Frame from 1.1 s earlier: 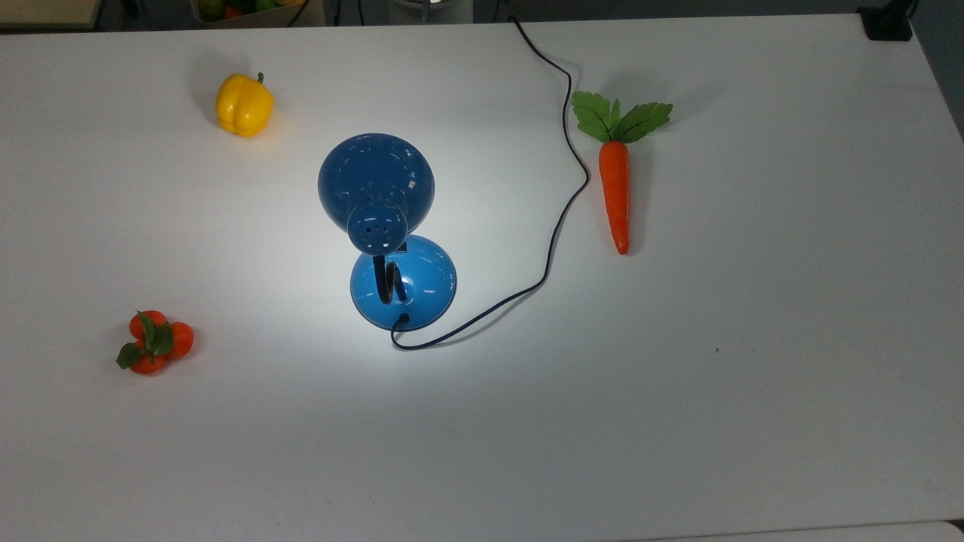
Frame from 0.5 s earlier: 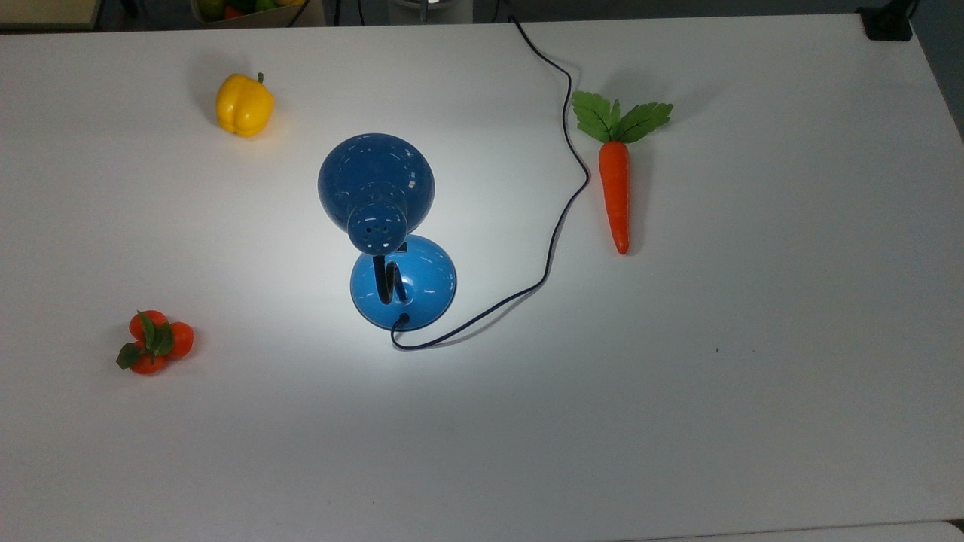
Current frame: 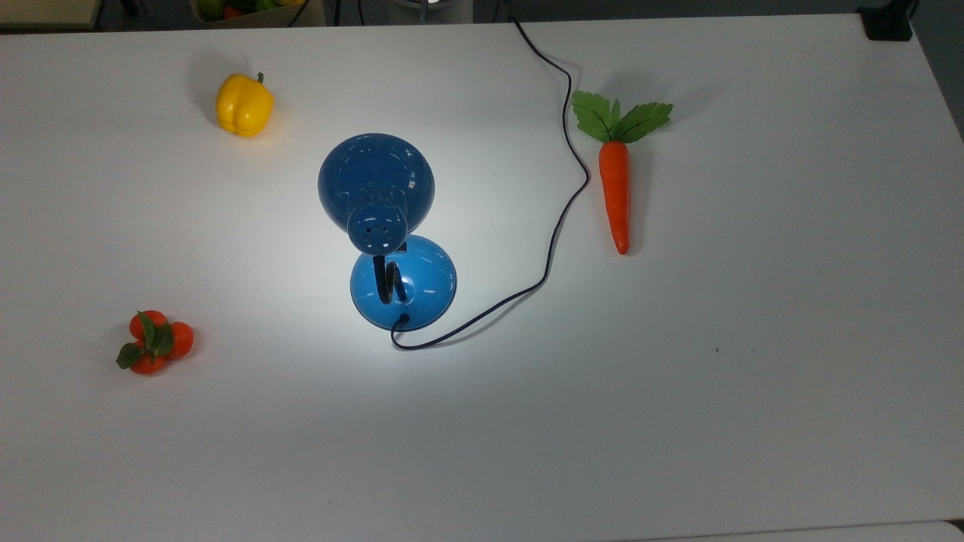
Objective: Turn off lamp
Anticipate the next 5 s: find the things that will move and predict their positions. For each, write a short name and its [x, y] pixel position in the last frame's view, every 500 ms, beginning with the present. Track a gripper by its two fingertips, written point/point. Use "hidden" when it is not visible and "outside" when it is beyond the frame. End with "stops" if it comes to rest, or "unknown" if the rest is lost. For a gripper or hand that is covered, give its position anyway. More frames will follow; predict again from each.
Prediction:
black robot gripper: outside outside [364, 24]/[390, 27] [372, 27]/[379, 28] [372, 47]/[379, 47] [376, 103]/[384, 103] [365, 165]/[372, 165] [375, 209]/[383, 209] [386, 234]/[394, 234] [392, 243]/[399, 243] [393, 244]/[401, 244]

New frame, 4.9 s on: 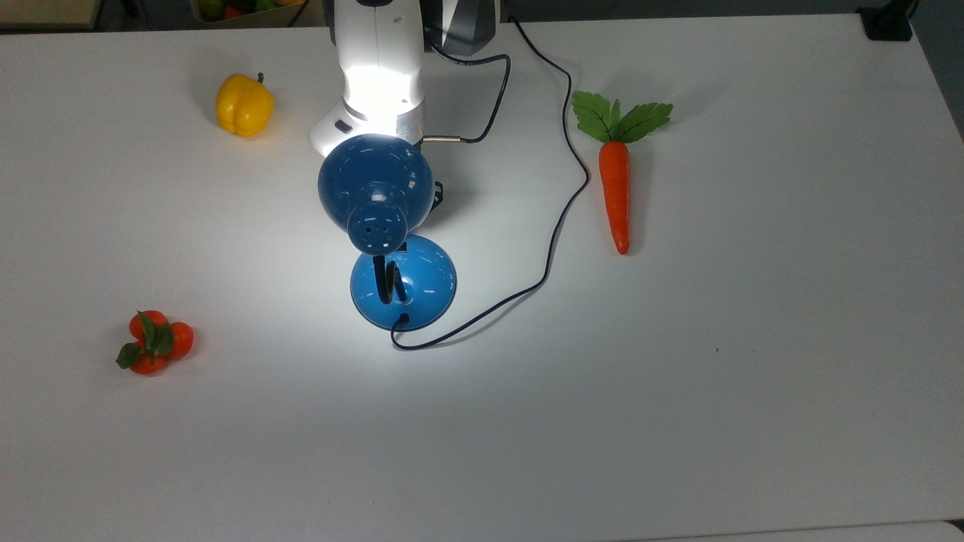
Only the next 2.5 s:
black robot gripper: [393, 244]/[401, 244] [393, 243]/[401, 243] [398, 224]/[406, 224] [411, 185]/[418, 185] [406, 100]/[414, 100] [398, 43]/[405, 43]

